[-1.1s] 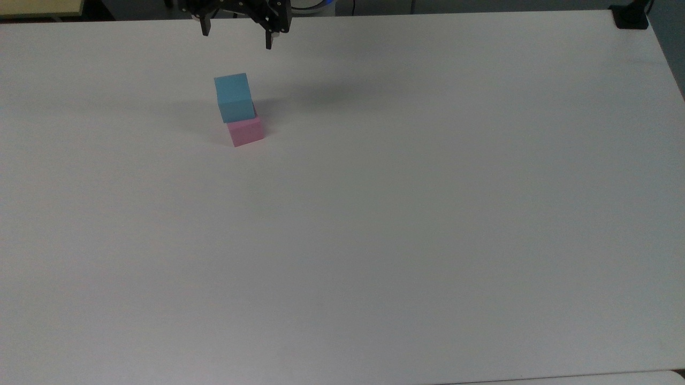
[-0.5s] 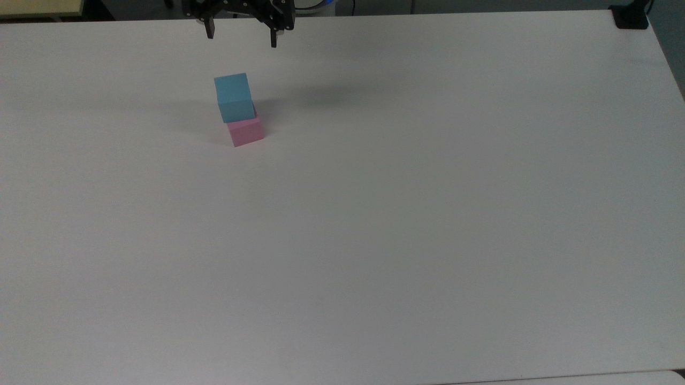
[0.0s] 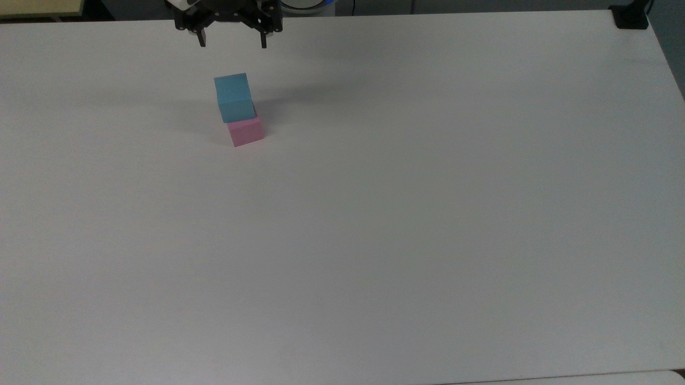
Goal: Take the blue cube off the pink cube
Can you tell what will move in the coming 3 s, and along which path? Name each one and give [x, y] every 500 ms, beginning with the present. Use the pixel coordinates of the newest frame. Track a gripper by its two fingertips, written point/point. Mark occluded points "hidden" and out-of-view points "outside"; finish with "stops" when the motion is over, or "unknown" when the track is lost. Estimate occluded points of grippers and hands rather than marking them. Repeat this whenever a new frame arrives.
blue cube: [234, 97] [234, 97] [241, 96] [238, 97] [264, 129] [289, 205] [287, 213]
black robot gripper: [202, 46]/[264, 48] [204, 78]/[259, 75] [222, 94]/[261, 91] [220, 95]/[255, 92] [243, 124]/[283, 123] [269, 201]/[306, 197] [262, 211]/[310, 204]

